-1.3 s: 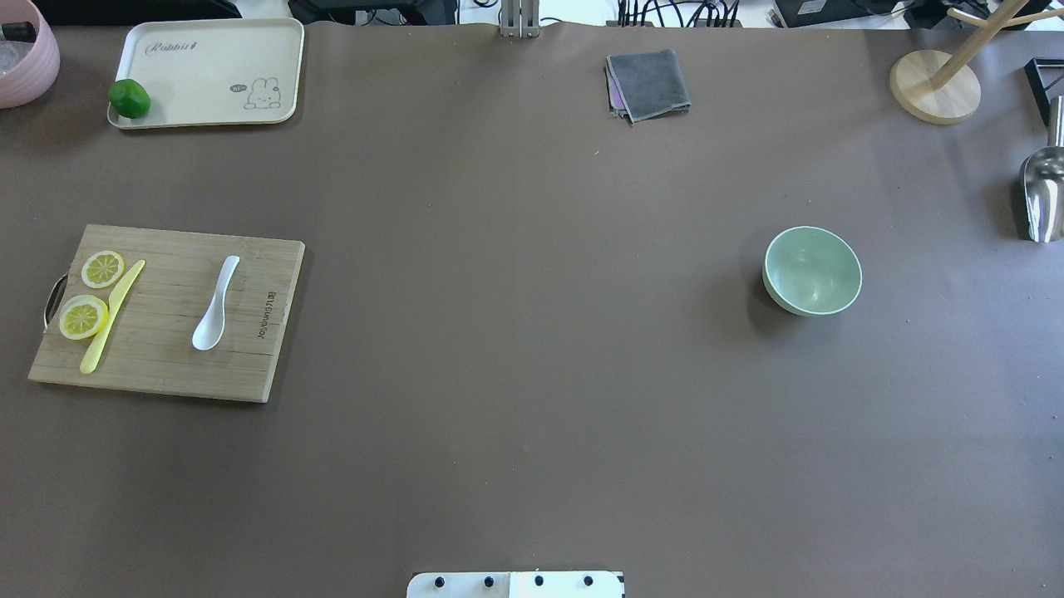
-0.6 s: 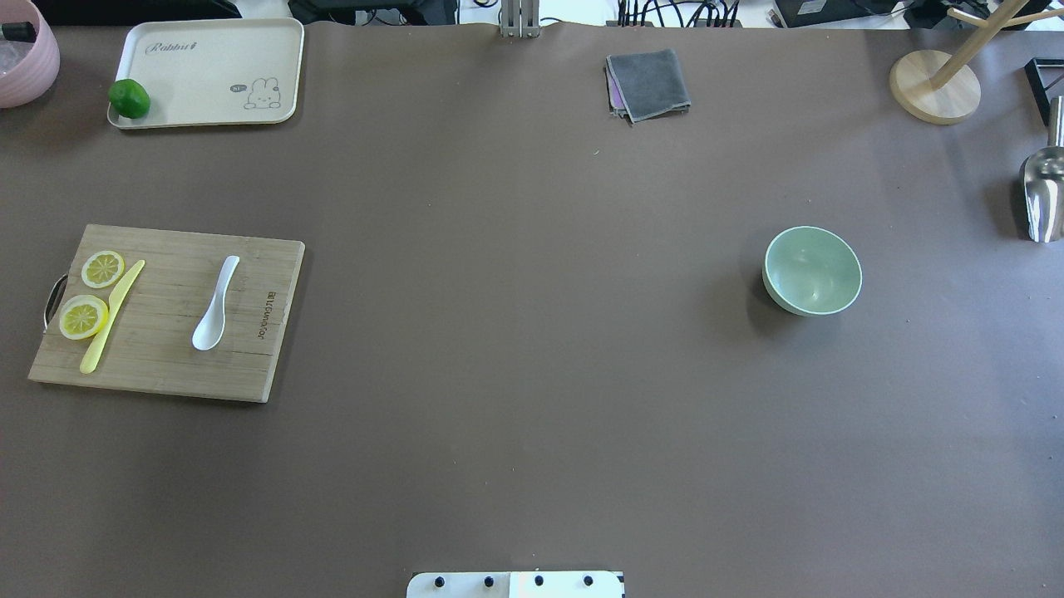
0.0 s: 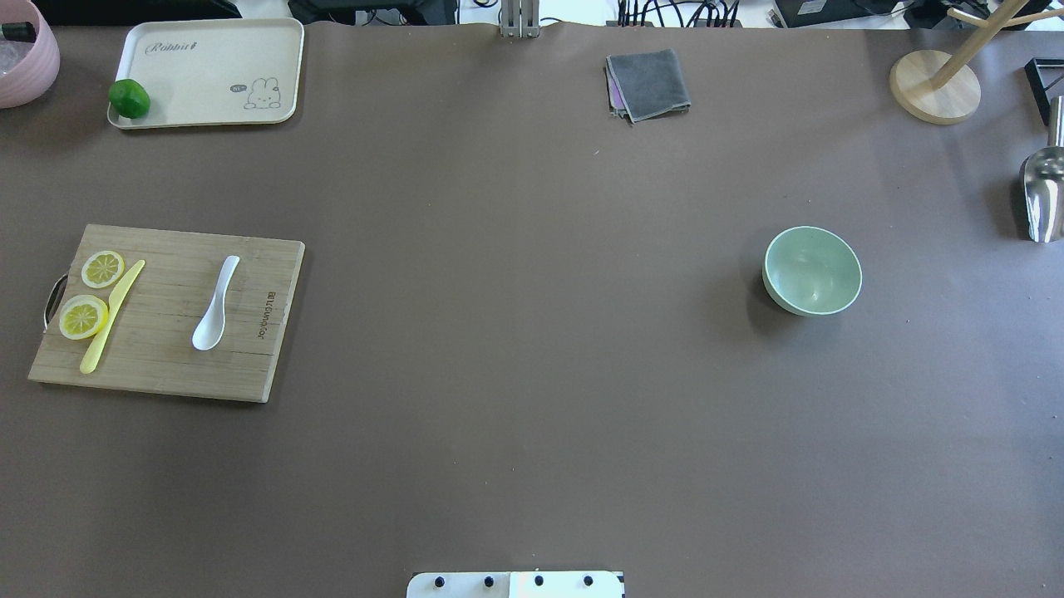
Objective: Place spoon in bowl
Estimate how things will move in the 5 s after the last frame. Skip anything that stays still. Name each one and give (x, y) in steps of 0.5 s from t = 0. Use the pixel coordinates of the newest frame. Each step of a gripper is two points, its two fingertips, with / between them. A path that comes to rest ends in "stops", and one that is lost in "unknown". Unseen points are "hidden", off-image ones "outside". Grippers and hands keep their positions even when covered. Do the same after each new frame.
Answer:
white ceramic spoon: (215, 307) (215, 307) (215, 307) (215, 307) (215, 307) (215, 307) (218, 305) (229, 299) (244, 292) (260, 288) (303, 274)
light green bowl: (811, 271) (811, 271) (811, 271) (811, 271) (811, 271) (811, 271) (811, 271) (811, 271) (811, 271) (807, 271) (729, 254)
robot's left gripper: outside outside outside (84, 233)/(147, 234) (166, 260)/(224, 265) (193, 283)/(240, 290) (213, 292)/(234, 295) (237, 284)/(248, 286) (251, 276)/(261, 278) (264, 272)/(274, 273) (306, 259)/(317, 259)
robot's right gripper: outside outside outside outside (1007, 250)/(1058, 243) (952, 251)/(1004, 243) (939, 250)/(990, 242) (896, 244)/(946, 241) (838, 264)/(888, 260) (828, 276)/(856, 273) (771, 257)/(773, 257)

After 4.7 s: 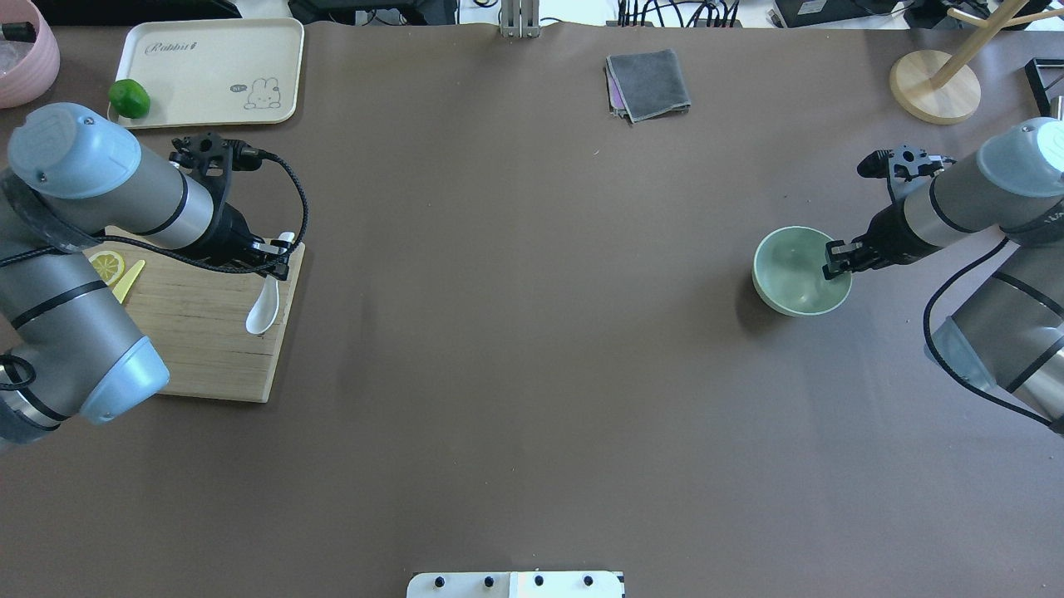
white ceramic spoon: (269, 287) (324, 271) (409, 270) (461, 285) (490, 293) (500, 290) stops
light green bowl: (801, 271) (690, 256) (543, 289) (512, 305) (500, 311) stops
robot's left gripper: (272, 271)/(283, 273) (324, 252)/(335, 252) (406, 251)/(417, 250) (453, 268)/(465, 266) (489, 270)/(501, 268) (454, 248)/(493, 243) (259, 196)/(316, 199) (27, 158)/(84, 178) outside outside outside
robot's right gripper: (825, 272)/(841, 271) (723, 258)/(725, 258) (584, 300)/(586, 301) (539, 314)/(551, 317) (616, 274)/(668, 287) (718, 249)/(773, 261) (846, 233)/(902, 240) (989, 220)/(1049, 215) outside outside outside

